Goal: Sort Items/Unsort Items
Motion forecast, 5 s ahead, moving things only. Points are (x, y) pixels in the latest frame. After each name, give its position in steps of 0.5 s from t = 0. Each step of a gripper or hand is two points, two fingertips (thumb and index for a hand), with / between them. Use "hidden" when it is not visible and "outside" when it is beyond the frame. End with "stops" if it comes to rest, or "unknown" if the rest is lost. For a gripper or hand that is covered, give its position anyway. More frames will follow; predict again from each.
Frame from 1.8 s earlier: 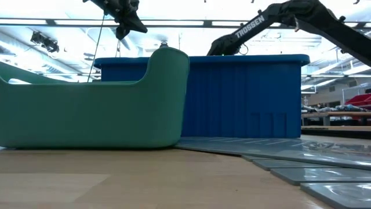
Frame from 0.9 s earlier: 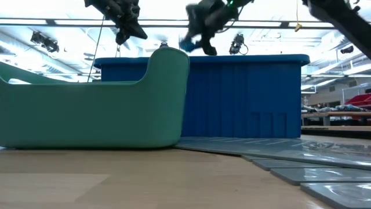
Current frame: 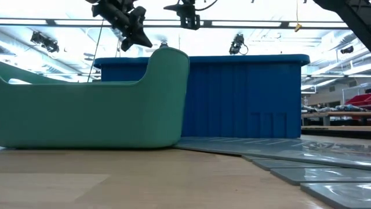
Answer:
robot's left gripper: (152, 46)/(152, 46) (152, 42)/(152, 42) (152, 38)/(152, 38) stops
robot's right gripper: outside/(168, 7) (174, 49)/(178, 56) (178, 105)/(178, 105) (185, 113)/(185, 113) (190, 103)/(190, 103) (191, 113)/(191, 113) (194, 126)/(194, 126) (183, 109)/(183, 109) (174, 115)/(174, 115) (173, 92)/(173, 92) (202, 32)/(203, 39)

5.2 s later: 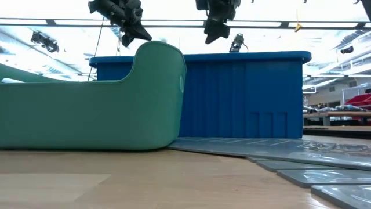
blue plastic bin: (200, 95) (200, 95) (199, 91) (200, 80) (202, 68) (201, 63) (201, 62) (201, 67) (203, 77) (204, 83) (206, 86)
robot's left gripper: (152, 39)/(152, 39) (152, 38)/(152, 38) (151, 39)/(151, 38) (153, 37)/(153, 37) (155, 35)/(155, 35) (157, 32)/(157, 32) stops
robot's right gripper: (207, 33)/(207, 43) (214, 55)/(214, 63) (213, 62)/(213, 65) (213, 33)/(213, 38) (213, 19)/(213, 25) (212, 12)/(213, 18) (210, 8)/(210, 15) (212, 14)/(212, 20) (220, 43)/(219, 48) (225, 54)/(223, 60) (230, 58)/(228, 65)

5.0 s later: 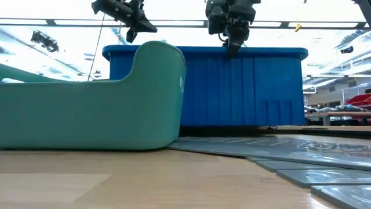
blue plastic bin: (206, 86) (205, 92) (205, 96) stops
teal block: hidden hidden hidden hidden hidden hidden hidden hidden (201, 45) (176, 17) hidden
robot's right gripper: (230, 58)/(228, 65) (224, 45)/(222, 53) (215, 48)/(215, 50) (217, 87)/(222, 90) (226, 112)/(235, 116) (224, 126)/(234, 129) (229, 131)/(234, 132) (223, 110)/(226, 113) (207, 40)/(209, 48) (184, 12)/(185, 25) (179, 7)/(180, 31)

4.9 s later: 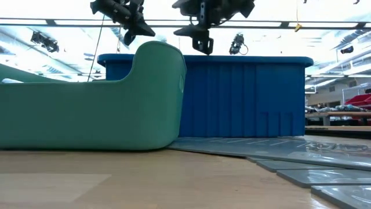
robot's left gripper: (155, 34)/(155, 34) (156, 33)/(156, 33) (156, 37)/(156, 37) (157, 40)/(157, 40) stops
robot's right gripper: (176, 5)/(177, 30) (206, 45)/(212, 53) (222, 84)/(225, 85) (220, 111)/(227, 113) (222, 115)/(236, 116) (222, 123)/(234, 124) (219, 106)/(230, 108) (192, 42)/(201, 54) outside/(178, 17) outside/(160, 15) (167, 26)/(180, 46)

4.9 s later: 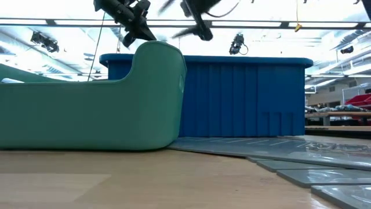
human hand: outside outside outside outside (276, 20)/(315, 42) (220, 37)/(311, 89) (219, 46)/(314, 104) (233, 52)/(311, 108) (248, 57)/(293, 108) (260, 52)/(280, 95) (273, 51)/(288, 77)
robot's right gripper: (159, 12)/(172, 36) (213, 72)/(225, 78) (204, 75)/(216, 83) (196, 62)/(207, 68) (189, 100)/(201, 104) (188, 110)/(200, 114) (190, 113)/(203, 117) (191, 117)/(202, 121) (195, 115)/(195, 116) (190, 117)/(190, 117) (187, 105)/(191, 109)

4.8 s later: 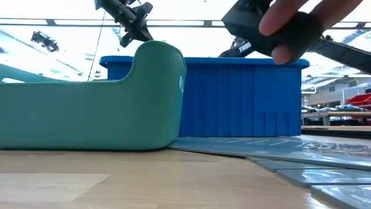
human hand: (265, 29)/(280, 59) (285, 83)/(299, 104) (305, 78)/(297, 120) (268, 39)/(263, 90) (225, 61)/(248, 90) (224, 74)/(246, 122) (211, 26)/(225, 82) (205, 9)/(234, 29) (208, 9)/(265, 49) outside outside
robot's left gripper: (155, 44)/(155, 43) (155, 43)/(155, 43) (155, 44)/(155, 43) (156, 43)/(156, 42) (156, 43)/(156, 43) (155, 43)/(156, 43) (155, 43)/(156, 43) (156, 43)/(156, 43) (155, 43)/(156, 43) (159, 46)/(159, 46) (179, 76)/(179, 76)
robot's right gripper: (187, 106)/(189, 107) (185, 112)/(191, 114) (191, 125)/(195, 127) (183, 109)/(183, 109) (175, 111)/(179, 113) (175, 119)/(180, 121) (175, 118)/(177, 119) (172, 101)/(173, 102) (168, 104)/(181, 110) (193, 71)/(195, 73) (228, 22)/(228, 22)

